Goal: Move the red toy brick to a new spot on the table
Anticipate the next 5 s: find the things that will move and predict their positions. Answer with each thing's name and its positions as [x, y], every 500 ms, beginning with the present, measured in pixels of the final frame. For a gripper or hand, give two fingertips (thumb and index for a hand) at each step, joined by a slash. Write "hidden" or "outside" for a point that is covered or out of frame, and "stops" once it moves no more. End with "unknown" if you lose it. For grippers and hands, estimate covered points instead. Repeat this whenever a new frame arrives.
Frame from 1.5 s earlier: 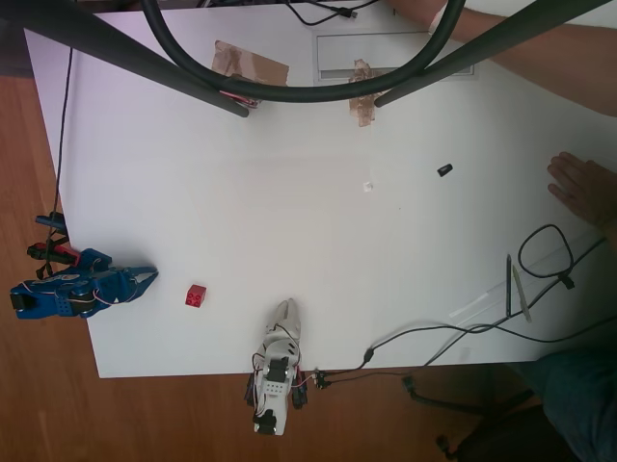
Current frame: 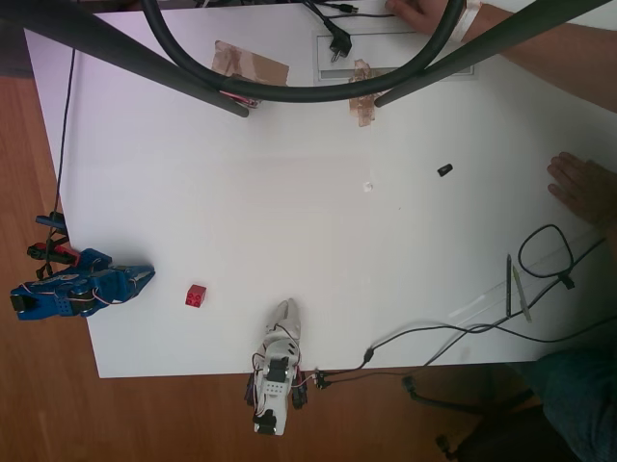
red toy brick: [196, 295] [196, 295] [196, 295] [196, 295] [196, 295] [196, 295] [196, 295] [196, 295] [217, 290] [243, 282] [257, 272]
hand on the left: [589, 162]/[561, 153] [589, 162]/[561, 153] [589, 162]/[561, 153] [589, 162]/[561, 153] [589, 162]/[561, 153] [589, 162]/[561, 153] [588, 162]/[561, 153] [532, 144]/[503, 117] [534, 140]/[503, 117] [536, 140]/[504, 116] outside
hand on the right: [393, 13]/[388, 3] outside outside outside outside outside [597, 164]/[604, 156] [571, 171]/[584, 160] [554, 141]/[563, 131] [581, 158]/[588, 150] outside
gripper: [158, 271]/[158, 271] [158, 271]/[158, 271] [165, 277]/[165, 277] [187, 296]/[189, 282] [196, 312]/[200, 290] [197, 313]/[203, 291] [196, 310]/[202, 289] [196, 303]/[199, 292] [221, 300]/[223, 289] [253, 291]/[255, 280] [262, 281]/[264, 270]

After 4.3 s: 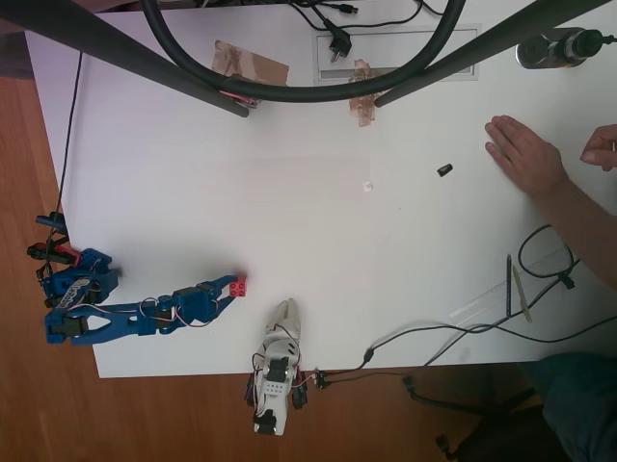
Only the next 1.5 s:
red toy brick: [237, 286] [252, 276] [258, 271] [258, 268]
gripper: [242, 294]/[244, 283] [260, 286]/[262, 275] [263, 279]/[266, 269] [263, 277]/[267, 266]

